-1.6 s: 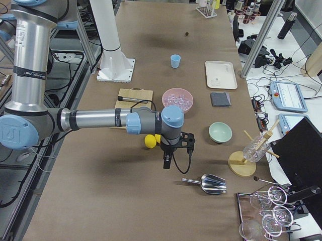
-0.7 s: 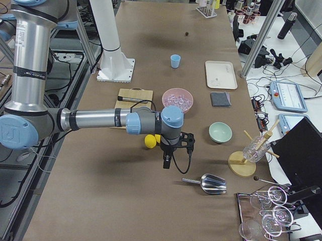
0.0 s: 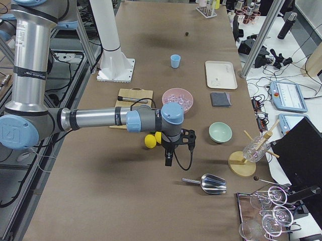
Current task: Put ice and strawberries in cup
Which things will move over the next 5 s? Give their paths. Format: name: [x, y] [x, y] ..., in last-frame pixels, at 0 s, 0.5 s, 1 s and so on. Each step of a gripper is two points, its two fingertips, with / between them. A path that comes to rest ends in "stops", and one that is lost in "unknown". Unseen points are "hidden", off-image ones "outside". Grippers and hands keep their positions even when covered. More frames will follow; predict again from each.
clear ice cube: [167, 99] hidden hidden hidden [167, 99] [167, 99] [167, 99] [167, 99] [169, 97] [173, 85] [176, 67]
robot's right gripper: [169, 147]/[169, 164] [178, 137]/[179, 153] [181, 114]/[179, 129] [179, 97]/[175, 108] [174, 93]/[171, 102] [171, 94]/[169, 102] [170, 96]/[168, 102] [168, 98]/[167, 102] [171, 94]/[170, 97] [177, 79]/[176, 81] [179, 62]/[178, 64]

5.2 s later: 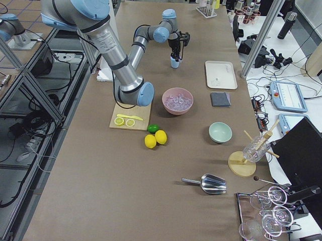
clear ice cube: [177, 61] [177, 58] [176, 55] [176, 53] hidden hidden hidden hidden hidden hidden hidden
robot's right gripper: [178, 59]/[177, 61] [175, 54]/[174, 56] [175, 53]/[174, 54] [178, 51]/[177, 54] [182, 52]/[177, 58] [180, 64]/[178, 72] [180, 77]/[181, 86] [181, 89]/[182, 97] [178, 94]/[179, 101] [175, 96]/[176, 103] [174, 97]/[175, 103]

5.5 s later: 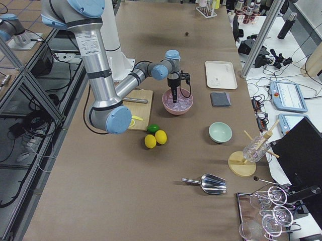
clear ice cube: [176, 102] [176, 101] [178, 93] [182, 84] [180, 70] [178, 59] hidden hidden hidden hidden hidden
robot's left gripper: outside/[181, 3] outside/[181, 3] outside/[181, 3] outside/[181, 3] outside/[181, 3] outside/[181, 3] outside/[181, 3] outside/[181, 3] outside/[183, 3] outside/[188, 2] [191, 5]/[190, 9]
robot's right gripper: [174, 99]/[175, 103] [175, 99]/[175, 102] [177, 98]/[177, 100] [181, 84]/[181, 86] [180, 66]/[180, 69] [178, 56]/[177, 58] [175, 53]/[174, 55] [176, 51]/[174, 56] [183, 61]/[179, 68] [186, 78]/[185, 86] [189, 99]/[191, 109]

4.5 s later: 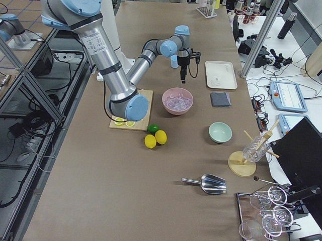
robot's left gripper: outside/[188, 2] [191, 5]/[190, 9] [194, 11]/[192, 15] [195, 18]/[193, 22] [197, 21]/[195, 25] [193, 28]/[189, 32] [190, 28]/[186, 32] [188, 30]/[184, 35] [188, 32]/[185, 35] stops
robot's right gripper: [186, 78]/[185, 86] [189, 99]/[191, 109] [181, 131]/[186, 145] [174, 149]/[178, 166] [174, 150]/[178, 167] [175, 149]/[179, 166] stops

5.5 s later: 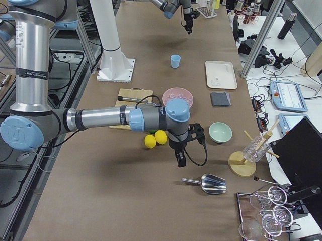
robot's left gripper: [190, 32]/[189, 34] [189, 38]/[187, 39] [183, 46]/[181, 46] [176, 55]/[175, 54] [177, 54]/[176, 54] [179, 54]/[178, 53] [180, 52]/[177, 50] [186, 42]/[184, 42] [191, 19]/[189, 20] [186, 8]/[184, 10] [182, 3]/[180, 6]
robot's right gripper: [175, 148]/[180, 165] [175, 148]/[180, 165] [174, 149]/[179, 165] [174, 149]/[179, 166] [175, 149]/[179, 165] [174, 149]/[179, 166] [174, 149]/[178, 166] [169, 154]/[172, 172] [160, 160]/[159, 178] stops

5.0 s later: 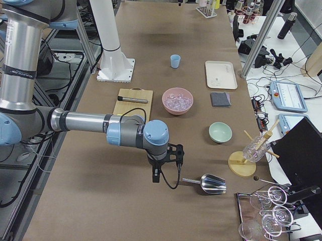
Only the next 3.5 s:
robot's left gripper: [181, 3]/[179, 6] outside outside stops

